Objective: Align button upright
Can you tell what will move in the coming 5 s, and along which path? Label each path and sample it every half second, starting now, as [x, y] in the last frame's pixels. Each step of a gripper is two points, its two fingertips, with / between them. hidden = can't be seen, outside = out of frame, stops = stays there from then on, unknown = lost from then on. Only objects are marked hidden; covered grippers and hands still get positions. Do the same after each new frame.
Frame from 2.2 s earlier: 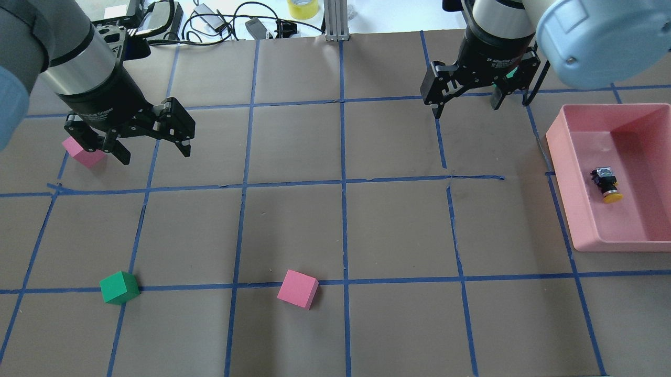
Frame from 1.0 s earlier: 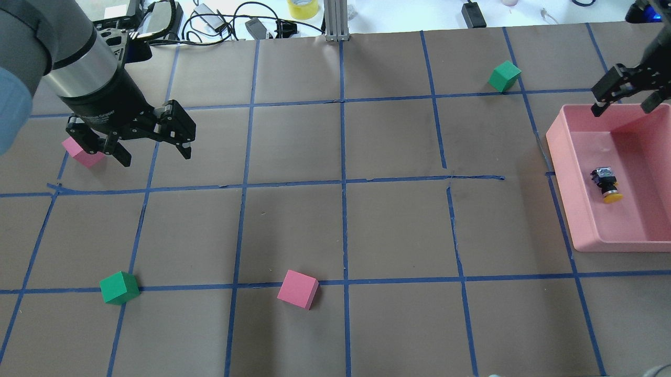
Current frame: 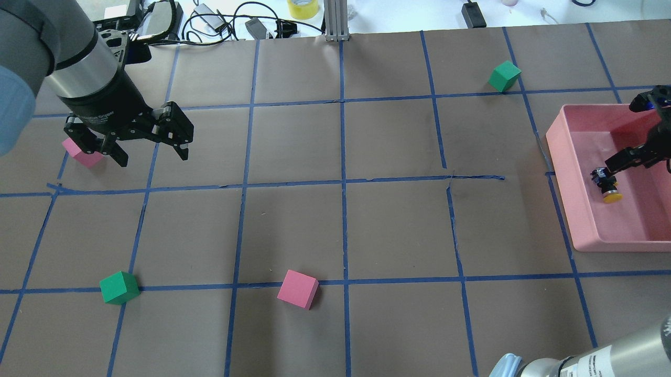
yellow-capped black push button: [606, 184] [606, 184] [606, 184] [606, 184] [606, 184] [606, 184] [606, 184] [610, 181] [617, 172] [624, 163] [594, 116]
robot's right gripper: [610, 172]/[647, 164] [606, 177]/[642, 169] [607, 178]/[643, 170] [603, 178]/[640, 172] [595, 180]/[631, 176] [592, 183]/[627, 178] [589, 183]/[624, 179] [592, 180]/[620, 177] [597, 178]/[612, 176] [606, 162]/[622, 159] [576, 108]/[595, 104]

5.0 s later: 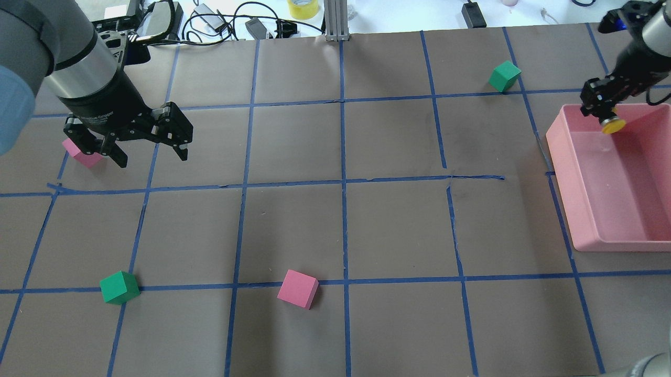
yellow-capped black push button: [607, 116] [474, 113] [412, 133] [358, 156] [329, 171] [334, 178] stops
robot's left gripper: [128, 163]/[184, 156] [128, 163]/[184, 157] [129, 163]/[184, 157] [128, 163]/[184, 157] [129, 164]/[185, 158] [131, 168]/[186, 162] [127, 157]/[182, 152] [138, 162]/[192, 157] [168, 172]/[218, 165] [206, 194]/[253, 190] [211, 221]/[258, 217]
robot's right gripper: [585, 111]/[604, 107] [455, 106]/[474, 103] [350, 132]/[368, 131] [319, 156]/[335, 155] [321, 163]/[337, 162] [326, 172]/[342, 171] [328, 174]/[345, 172] [327, 154]/[365, 151] [382, 121]/[429, 119] [429, 103]/[485, 99] [448, 104]/[504, 100]

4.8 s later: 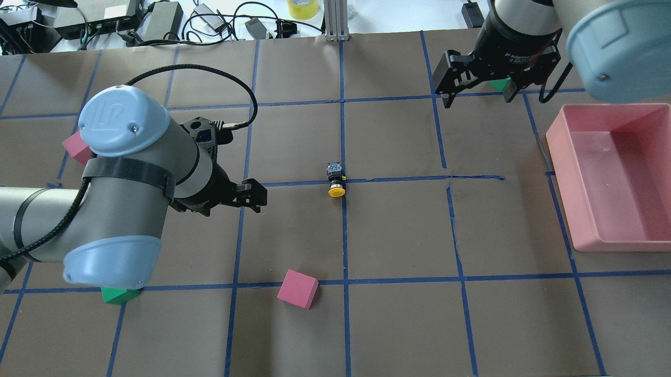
robot's left gripper: [211, 211]/[257, 207] [219, 236]/[265, 232] [243, 225]/[287, 222] [272, 223]/[313, 221] [290, 211]/[329, 210] [303, 197]/[340, 196] [311, 186]/[347, 185] [315, 185]/[350, 184] [328, 187]/[349, 186] [333, 185]/[346, 184] [337, 180]/[350, 177]
robot's right gripper: [448, 103]/[504, 98] [450, 105]/[506, 101] [453, 105]/[509, 101] [463, 102]/[520, 97] stops

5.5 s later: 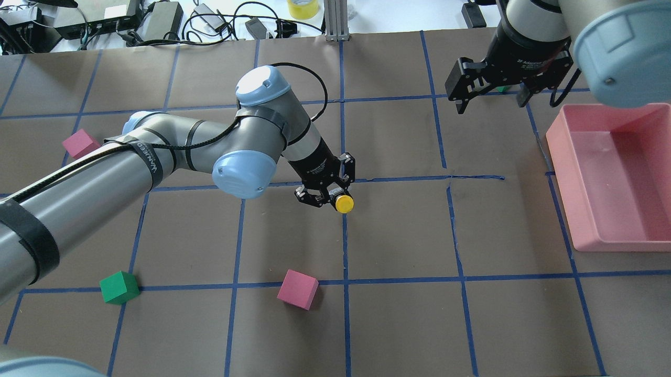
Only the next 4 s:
yellow-capped black push button: [339, 197] [342, 196] [339, 203] [336, 211] [334, 212] stops
robot's left gripper: [336, 205]/[348, 197] [343, 202]/[350, 190] [338, 210]/[344, 197] [335, 218]/[340, 206] [333, 217]/[339, 204] [322, 208]/[336, 172] [286, 163]/[304, 126] [194, 131]/[235, 108] [108, 123]/[164, 116]

